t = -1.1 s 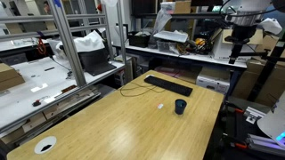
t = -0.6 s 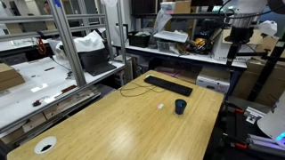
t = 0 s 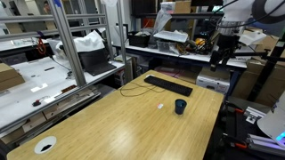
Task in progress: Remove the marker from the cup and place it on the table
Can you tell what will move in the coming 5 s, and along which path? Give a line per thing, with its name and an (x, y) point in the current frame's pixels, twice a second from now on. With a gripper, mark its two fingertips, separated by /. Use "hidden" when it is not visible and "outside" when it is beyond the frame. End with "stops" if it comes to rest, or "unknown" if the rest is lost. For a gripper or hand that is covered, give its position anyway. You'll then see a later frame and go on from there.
gripper: (222, 66)/(213, 71) (219, 72)/(206, 76) (218, 74)/(206, 77) (209, 80)/(195, 80) (200, 84)/(186, 84) (198, 85)/(184, 86) (198, 85)/(184, 86) (195, 86)/(182, 86) (192, 90)/(180, 89) (188, 93)/(179, 93) (187, 98)/(179, 98)

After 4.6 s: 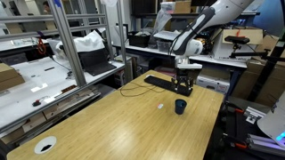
white marker with black cap: (180, 106) (180, 106) (181, 106) (181, 106) (182, 107) (181, 106) (179, 103) (177, 96) (174, 91) (167, 101) (163, 111)
gripper: (188, 94)/(178, 94) (187, 99)/(179, 99) (185, 101)/(178, 101) (187, 103)/(179, 103) (189, 107)/(182, 107) (185, 109)/(183, 109) (182, 106)/(180, 106) (181, 96)/(179, 96) (179, 90)/(177, 90) (171, 102)/(168, 103) (166, 114)/(164, 114)

